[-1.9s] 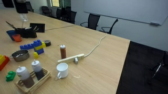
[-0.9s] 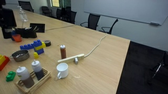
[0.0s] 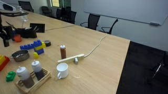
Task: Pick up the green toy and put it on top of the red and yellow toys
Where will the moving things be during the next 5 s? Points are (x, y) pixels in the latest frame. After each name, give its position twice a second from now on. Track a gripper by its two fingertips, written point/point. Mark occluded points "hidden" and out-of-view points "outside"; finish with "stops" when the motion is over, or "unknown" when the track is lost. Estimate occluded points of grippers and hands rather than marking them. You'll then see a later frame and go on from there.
gripper: (6, 46)/outside (9, 47)/outside (4, 61)/outside (4, 60)/outside (9, 62)/outside (9, 65)/outside (9, 67)/outside (11, 69)/outside (11, 69)/outside (14, 69)/outside (14, 71)/outside

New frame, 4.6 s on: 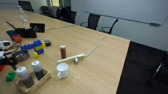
green toy block: (11, 76) (11, 76) (11, 76) (10, 76) (7, 73) (1, 63) (0, 53) (0, 53) (0, 56) hidden hidden
gripper: (14, 69)/outside (14, 72)/outside (18, 73)/(3, 78) (16, 75)/(7, 77) (11, 73)/(6, 74) (1, 64)/outside (2, 54)/outside (3, 52)/outside (2, 54)/outside outside outside

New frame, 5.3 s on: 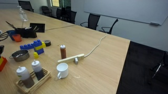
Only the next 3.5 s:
gripper: outside (2, 60)/outside (3, 62)/outside (4, 60)/outside (2, 54)/outside (14, 47)/outside (29, 49)/(17, 51) (31, 51)/(20, 52)

